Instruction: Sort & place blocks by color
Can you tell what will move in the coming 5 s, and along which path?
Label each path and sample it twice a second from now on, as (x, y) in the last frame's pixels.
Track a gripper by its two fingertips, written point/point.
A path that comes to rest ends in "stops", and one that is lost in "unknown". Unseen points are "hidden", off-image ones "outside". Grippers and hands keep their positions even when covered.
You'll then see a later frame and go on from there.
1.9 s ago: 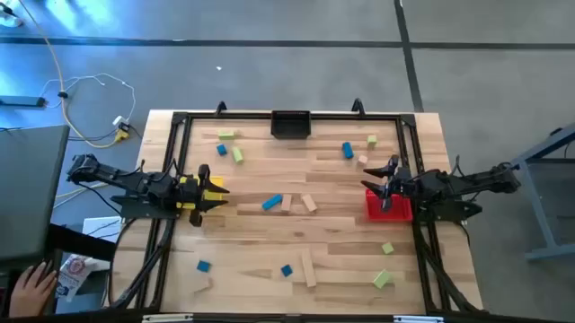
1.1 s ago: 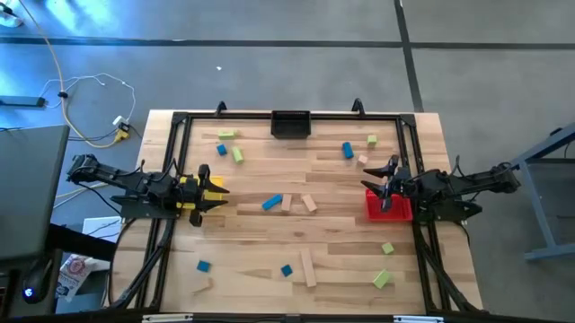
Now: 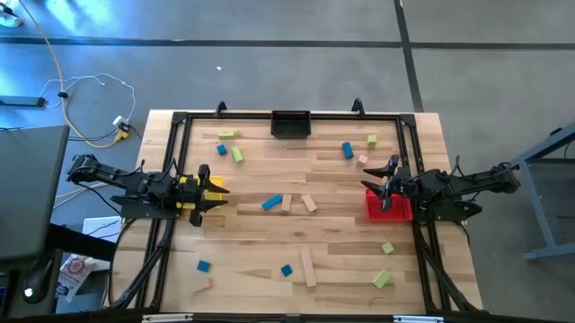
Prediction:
robot's left gripper: (229, 194)/(228, 201) (229, 194)/(228, 201) (229, 194)/(228, 201) (229, 194)/(228, 201) (230, 191)/(229, 198) (230, 191)/(229, 198) (230, 191)/(229, 198) (230, 191)/(229, 198) (230, 191)/(229, 198) (229, 187)/(229, 194) (228, 176)/(229, 187)

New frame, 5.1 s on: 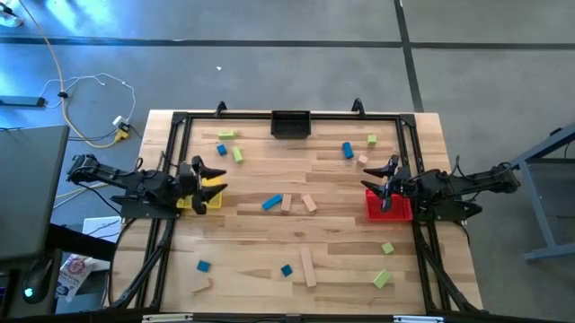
long blue block: (271, 202) (271, 202) (271, 202) (271, 202) (271, 202) (271, 202) (271, 202) (265, 197) (251, 194) (227, 193) (207, 193)
robot's left gripper: (226, 172)/(227, 183) (222, 154)/(226, 167) (246, 159)/(252, 171) (269, 174)/(274, 185) (273, 185)/(278, 195) (272, 195)/(276, 205) (270, 196)/(274, 205) (270, 199)/(271, 202) (251, 188)/(252, 191) (221, 187)/(222, 190) (204, 193)/(205, 196)

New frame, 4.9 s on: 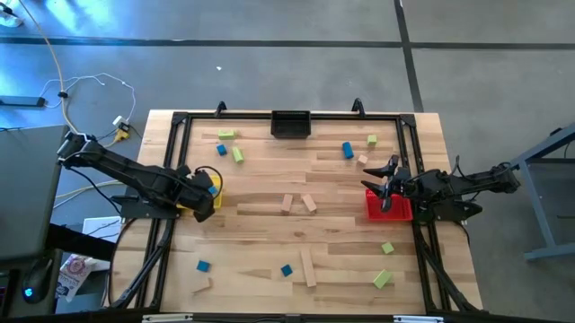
robot's left gripper: (205, 192)/(207, 195) (202, 192)/(205, 197) (202, 191)/(207, 198) (205, 189)/(209, 196) (228, 182)/(232, 190) (241, 178)/(245, 187) stops
robot's right gripper: (361, 181)/(363, 171) (361, 181)/(363, 171) (362, 179)/(363, 172) (373, 163)/(373, 156) (381, 156)/(382, 148) (347, 171)/(349, 162) (321, 179)/(326, 170) (307, 191)/(314, 182) (305, 198)/(313, 191) (303, 203)/(311, 195) (305, 206)/(313, 199)

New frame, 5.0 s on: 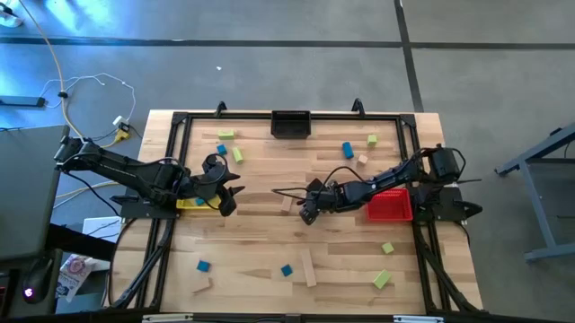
robot's left gripper: (241, 178)/(245, 186) (241, 177)/(245, 186) (240, 176)/(244, 184) (238, 166)/(243, 174) (237, 160)/(242, 167) (236, 155)/(241, 162) (236, 154)/(241, 161) (234, 152)/(241, 156) (232, 142)/(239, 144) (230, 139)/(238, 140) (237, 148)/(245, 148)
robot's right gripper: (305, 206)/(313, 199) (310, 204)/(314, 201) (314, 199)/(318, 195) (331, 185)/(336, 182) (364, 187)/(370, 185) (383, 205)/(389, 203) (385, 207)/(391, 204) (380, 202)/(390, 199) (377, 193)/(388, 190) (376, 187)/(387, 184) (375, 182)/(386, 178)

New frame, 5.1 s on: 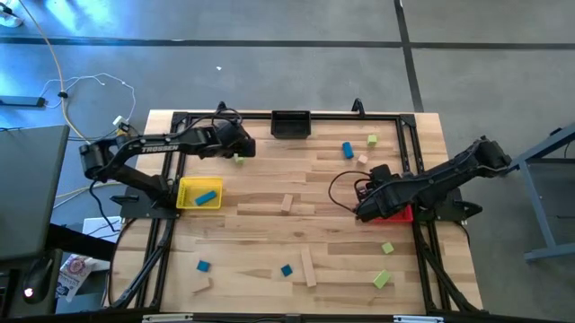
light green block: (237, 154) (237, 154) (237, 154) (237, 154) hidden hidden hidden hidden (279, 114) (284, 115) (284, 119)
robot's left gripper: (236, 150)/(243, 149) (233, 153)/(241, 151) (232, 154)/(240, 153) (233, 158)/(241, 157) (233, 160)/(241, 160) (235, 159)/(239, 159) (247, 154)/(251, 155) (271, 134)/(275, 137) (275, 117)/(278, 120) (281, 117)/(284, 121) (280, 121)/(283, 125)
robot's right gripper: (375, 182)/(385, 178) (373, 177)/(383, 172) (369, 175)/(379, 170) (369, 176)/(379, 171) (368, 177)/(378, 172) (366, 179)/(376, 174) (360, 181)/(370, 176) (356, 182)/(366, 178) (356, 175)/(366, 171) stops

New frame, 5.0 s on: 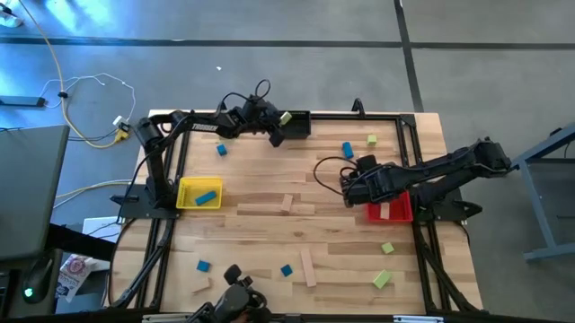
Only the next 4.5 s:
robot's left gripper: (280, 121)/(283, 125) (280, 120)/(285, 127) (278, 112)/(284, 119) (272, 132)/(276, 141) (276, 158)/(278, 168) (278, 162)/(279, 173) (274, 154)/(277, 165) (266, 148)/(269, 159) (257, 139)/(262, 149) (252, 132)/(258, 141)
robot's right gripper: (354, 171)/(364, 167) (353, 170)/(364, 167) (359, 165)/(368, 162) (356, 159)/(364, 153) (360, 159)/(366, 152) (359, 164)/(365, 157) (360, 166)/(364, 162) (358, 169)/(362, 165) (367, 184)/(371, 181) (373, 201)/(378, 198)

